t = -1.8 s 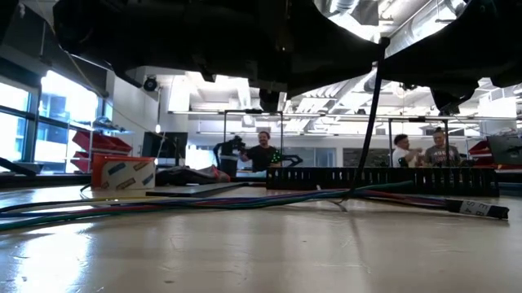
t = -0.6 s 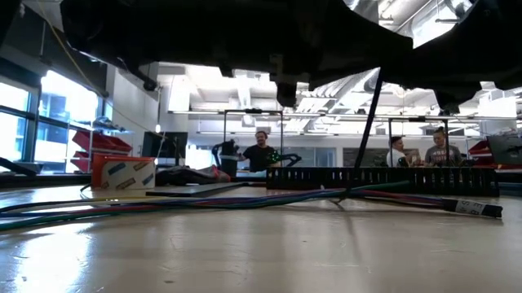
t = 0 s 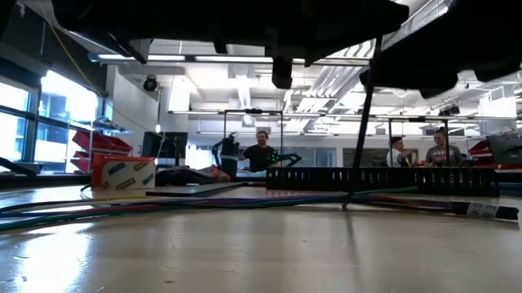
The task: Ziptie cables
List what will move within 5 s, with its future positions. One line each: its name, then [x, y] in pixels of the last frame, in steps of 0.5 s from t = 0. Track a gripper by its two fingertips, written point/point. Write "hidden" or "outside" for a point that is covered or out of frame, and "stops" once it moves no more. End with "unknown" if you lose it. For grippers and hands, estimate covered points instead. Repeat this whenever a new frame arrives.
black zip tie: [362, 136] [360, 135] [347, 133] [346, 133] [344, 133] [342, 132] [342, 131] [344, 128] [346, 127] [349, 127] [357, 127]
robot's left gripper: [404, 20]/[404, 19] [403, 16]/[403, 16] [386, 41]/[386, 41] [384, 40]/[384, 40] [380, 36]/[380, 36] [374, 34]/[383, 27] [338, 11]/outside [355, 48]/[367, 41] [364, 23]/[364, 22] [368, 19]/[368, 19] [379, 34]/[379, 34]
robot's right gripper: [367, 68]/[359, 80] [372, 98]/[368, 101] [438, 72]/[424, 81] [362, 89]/[356, 97] [341, 100]/[340, 102] [340, 102]/[340, 102] [340, 102]/[340, 102] [342, 94]/[342, 94] [345, 93]/[345, 93] [345, 93]/[345, 93] [401, 93]/[388, 109]

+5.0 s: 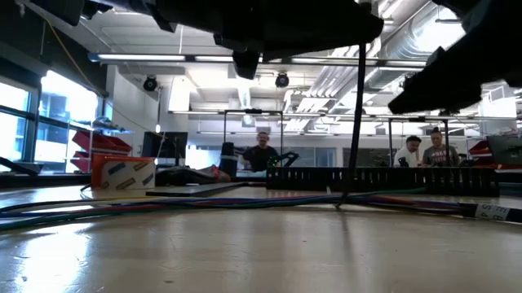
black zip tie: [357, 127] [360, 151] [361, 153] [365, 155] [373, 152] [377, 148] [376, 151] [374, 153] [369, 153] [365, 154] [364, 156]
robot's left gripper: [379, 34]/[379, 34] [386, 92]/[386, 92] [386, 96]/[386, 96] [388, 96]/[388, 96] [387, 99]/[387, 99] [397, 94]/[397, 94] [404, 91]/[404, 91] [390, 112]/[390, 112] [384, 119]/[384, 119] stops
robot's right gripper: [401, 93]/[388, 109] [339, 147]/[346, 157] [314, 190]/[324, 201] [319, 200]/[321, 203] [320, 184]/[320, 184] [344, 122]/[344, 122] [358, 126]/[358, 126] [357, 136]/[357, 136] [352, 126]/[352, 126] [344, 115]/[344, 115] [347, 119]/[347, 119]

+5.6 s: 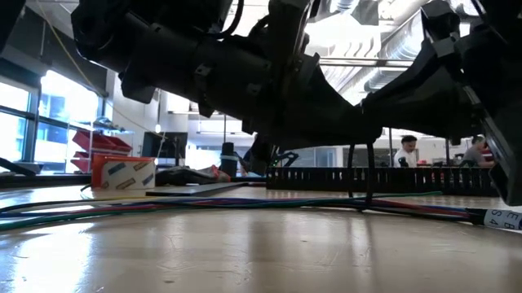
black zip tie: [362, 159] [362, 159] [362, 159] [360, 159] [360, 159] [360, 160] [362, 163] [363, 165] [364, 168] [350, 168] [347, 168]
robot's left gripper: [377, 137]/[377, 137] [376, 138]/[376, 138] [375, 140]/[375, 140] [376, 138]/[376, 138] [376, 139]/[376, 139] [375, 142]/[375, 142] [372, 147]/[372, 147] [372, 143]/[372, 143] [371, 143]/[371, 143] [333, 125]/[333, 125] [327, 48]/[327, 48]
robot's right gripper: [354, 117]/[354, 117] [355, 115]/[355, 115] [357, 129]/[353, 110] [353, 138]/[351, 118] [341, 135]/[341, 134] [351, 130]/[351, 130] [359, 128]/[359, 128] [385, 151]/[374, 131] [390, 94]/[379, 88] [400, 82]/[394, 85] [460, 50]/[422, 75]

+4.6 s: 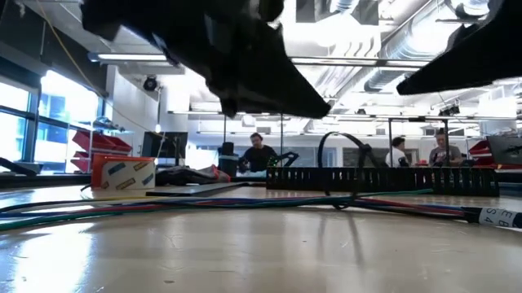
robot's left gripper: [327, 111]/[327, 111] [330, 40]/[330, 40] [336, 28]/[336, 28] outside outside [320, 43]/[313, 38] [329, 3]/outside [304, 17]/[291, 13] [325, 7]/outside [395, 74]/[353, 76] [361, 75]/[328, 67]
robot's right gripper: [408, 84]/[399, 90] [472, 50]/[429, 76] [471, 51]/[428, 78] [394, 73]/[381, 99] [367, 85]/[363, 107] [370, 102]/[373, 120] [394, 152]/[396, 158] [396, 127]/[402, 137] [420, 193]/[428, 201] [383, 195]/[398, 196] [375, 203]/[382, 202]

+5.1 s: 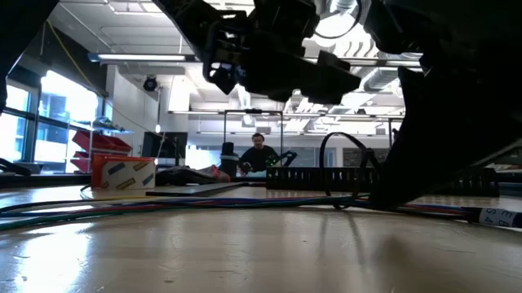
black zip tie: [348, 168] [329, 158] [339, 153] [336, 153] [331, 153] [326, 152] [322, 152] [318, 153] stops
robot's left gripper: [357, 79]/[325, 70] [358, 76]/[322, 73] [346, 105]/[315, 102] [358, 117]/[329, 117] [363, 100]/[340, 100] [355, 99]/[353, 99] [345, 116]/[345, 116] [344, 115]/[343, 115] [343, 117]/[341, 116] [342, 118]/[340, 117] [339, 124]/[338, 124]
robot's right gripper: [373, 203]/[380, 202] [348, 149]/[348, 149] [352, 121]/[352, 121] [351, 121]/[351, 121] [347, 114]/[347, 114] [347, 115]/[347, 115] [387, 91]/[387, 91] [355, 91]/[368, 96] [345, 126]/[365, 127] [345, 129]/[353, 129] [367, 128]/[367, 128]

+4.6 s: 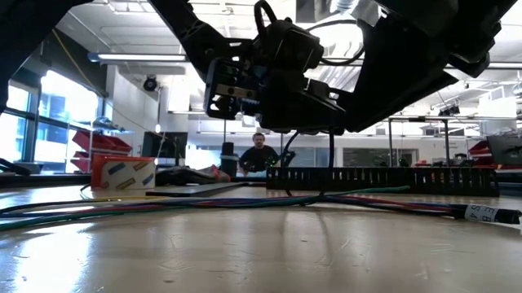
multicoloured cable bundle: [259, 203] [257, 203] [255, 203] [254, 203] [254, 203] [251, 202] [248, 202] [245, 202] [247, 202] [249, 202] [240, 201]
robot's left gripper: [342, 118]/[341, 118] [339, 127]/[338, 126] [339, 125]/[337, 125] [339, 124]/[337, 124] [339, 123]/[338, 123] [336, 127]/[334, 127] [330, 134]/[329, 134] [331, 132]/[329, 132] [329, 129]/[327, 128] [330, 130]/[328, 129] [328, 142]/[327, 142]
robot's right gripper: [347, 129]/[349, 129] [378, 125]/[378, 125] [401, 96]/[401, 96] [349, 92]/[373, 101] [348, 135]/[365, 137] [371, 130]/[371, 130] [397, 60]/[398, 61] [330, 118]/[355, 124] [329, 120]/[355, 126] [333, 137]/[344, 138] [378, 134]/[378, 134]

